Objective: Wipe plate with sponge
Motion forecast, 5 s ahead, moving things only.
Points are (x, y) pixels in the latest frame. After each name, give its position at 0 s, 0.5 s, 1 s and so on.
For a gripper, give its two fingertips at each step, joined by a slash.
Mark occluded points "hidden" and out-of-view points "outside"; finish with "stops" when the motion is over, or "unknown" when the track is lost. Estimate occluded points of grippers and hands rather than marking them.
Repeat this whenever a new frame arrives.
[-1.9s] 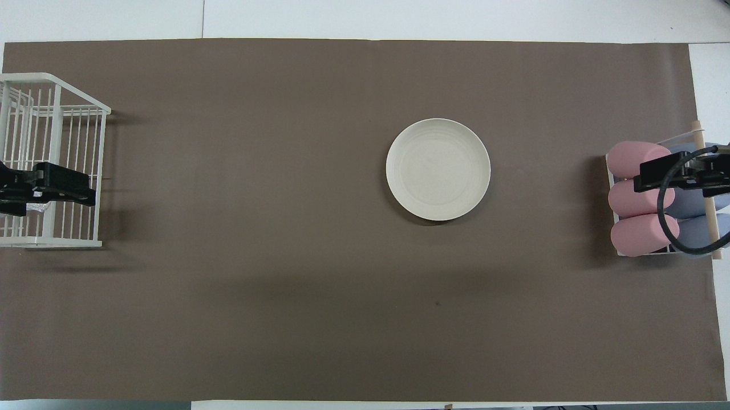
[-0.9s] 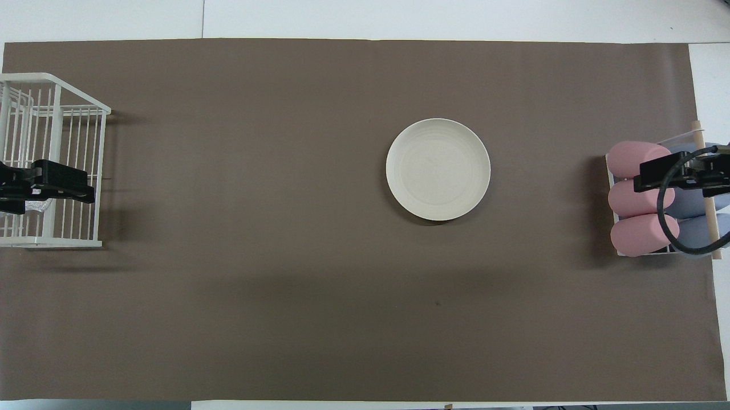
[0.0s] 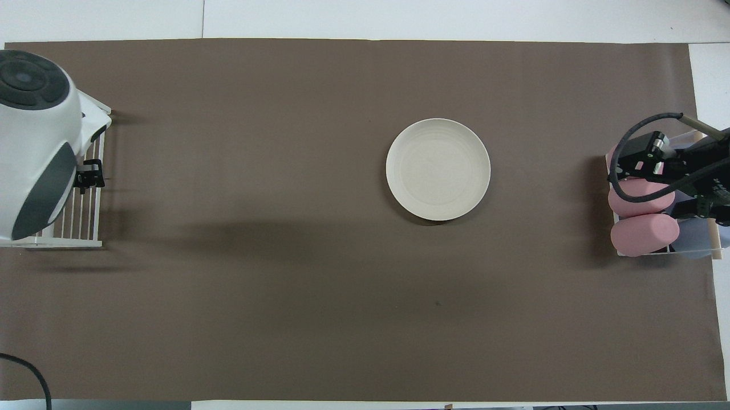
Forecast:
silver mesh sponge: hidden hidden hidden hidden hidden hidden (66, 186) (142, 184) (199, 178) (263, 182) (292, 206)
robot's left gripper: (75, 189)/(6, 192) (76, 188)/(13, 186) (68, 188)/(11, 187) (56, 191)/(17, 191) (38, 191)/(36, 191) (22, 172)/(19, 172) (67, 166)/(65, 166) (138, 161)/(136, 162) (186, 149)/(185, 151) (239, 169)/(239, 170) (268, 195)/(267, 196)
robot's right gripper: (676, 207)/(615, 175) (623, 224)/(580, 172) (617, 231)/(578, 176) (618, 236)/(578, 181) (610, 241)/(576, 184) (588, 248)/(556, 189) (567, 254)/(536, 195) (554, 254)/(526, 193) (539, 260)/(513, 198) (504, 266)/(482, 203) (439, 278)/(418, 216)

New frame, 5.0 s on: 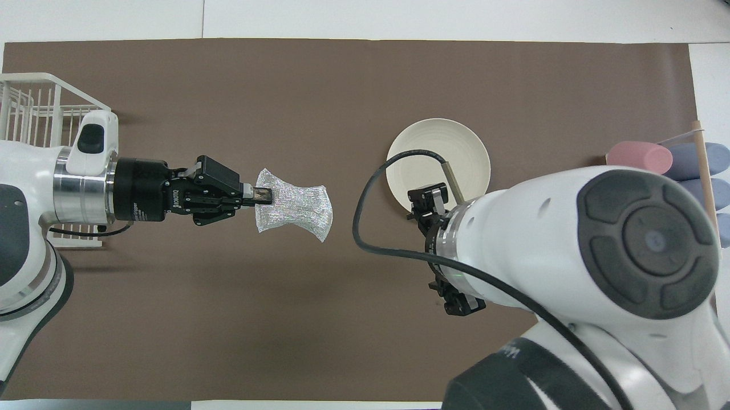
silver mesh sponge: (293, 206) (322, 227) (322, 237) (320, 246) (317, 250) (317, 251) (354, 234) (407, 206) (415, 200) (429, 195) (427, 195)
robot's left gripper: (268, 195)/(268, 197) (300, 222)/(300, 223) (301, 233)/(300, 234) (301, 243)/(300, 243) (296, 246)/(296, 247) (296, 245)/(294, 251) (267, 240)/(255, 256) (222, 245)/(196, 256) (177, 245)/(139, 250) (172, 244)/(132, 249) (172, 244)/(133, 249)
robot's right gripper: (438, 279)/(417, 217) (396, 273)/(384, 211) (348, 285)/(341, 225) (340, 276)/(335, 223) (336, 261)/(333, 239) (335, 254)/(334, 247) (369, 233)/(367, 228) (418, 200)/(416, 195) (426, 192)/(424, 188) (445, 183)/(442, 179) (433, 188)/(430, 184)

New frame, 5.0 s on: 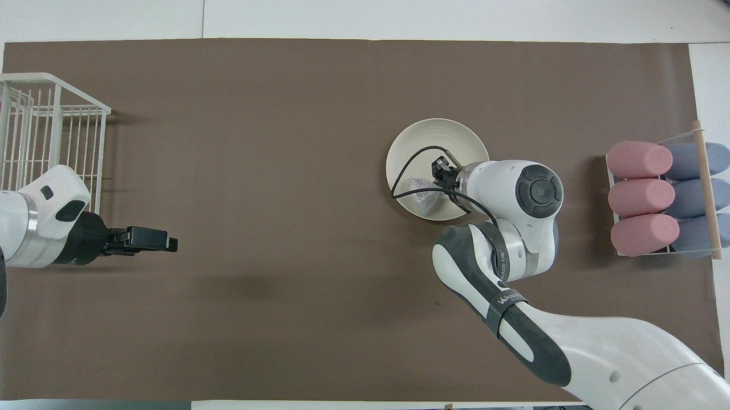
silver mesh sponge: (427, 195) (430, 195) (439, 193) (418, 198) (429, 195) (430, 187) (433, 177) (388, 210) (330, 235) stops
robot's left gripper: (172, 244)/(133, 249) (172, 244)/(132, 249) (171, 243)/(132, 248) (171, 243)/(131, 248) (170, 241)/(131, 246) (170, 240)/(131, 245) (173, 227)/(141, 239) (197, 198)/(188, 221) (253, 200)/(249, 228) (287, 202)/(280, 230) (311, 209)/(305, 225)
robot's right gripper: (432, 188)/(429, 185) (440, 184)/(437, 181) (453, 179)/(450, 176) (423, 192)/(420, 189) (455, 177)/(452, 174) (441, 178)/(439, 175) (451, 172)/(447, 167) (417, 213)/(414, 207) (350, 237)/(348, 230) (357, 231)/(355, 224) (357, 231)/(354, 224)

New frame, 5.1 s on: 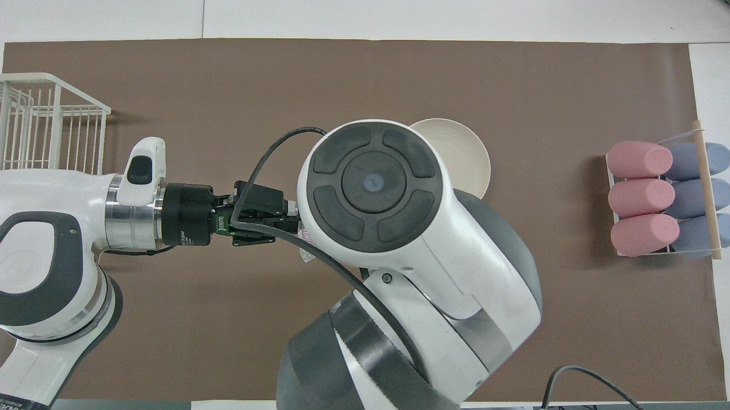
silver mesh sponge: (331, 232) (333, 233) (337, 235) (280, 229) (195, 225) (108, 222) (34, 218) hidden (18, 193) (24, 187) (25, 186)
robot's left gripper: (312, 211)/(307, 223) (312, 218)/(312, 219) (311, 219)/(311, 220) (264, 213)/(264, 214) (175, 210)/(174, 211) (90, 204)/(89, 205) (20, 192)/(17, 193) outside (26, 174)/(24, 174) (34, 173)/(32, 173) (61, 168)/(13, 169)
robot's right gripper: (357, 231)/(354, 224) (357, 230)/(355, 223) (390, 236)/(368, 192) (555, 190)/(498, 152) (662, 173)/(594, 163) (695, 185)/(629, 191) (712, 182)/(648, 190) (715, 184)/(651, 191) (723, 184)/(658, 191) (722, 187)/(654, 190) (717, 188)/(649, 190)

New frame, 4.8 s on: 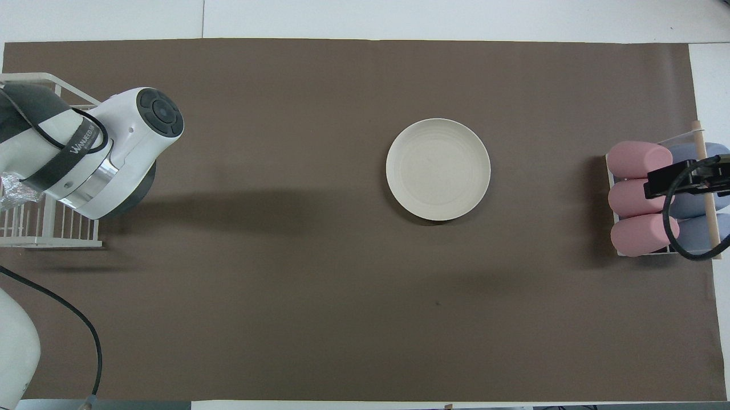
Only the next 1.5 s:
robot's left gripper: (47, 171)/(22, 171) (71, 166)/(10, 168) (69, 152)/outside (59, 189)/outside
robot's right gripper: (717, 187)/(649, 190) (717, 191)/(649, 194) (719, 191)/(650, 194) (706, 195)/(637, 200)

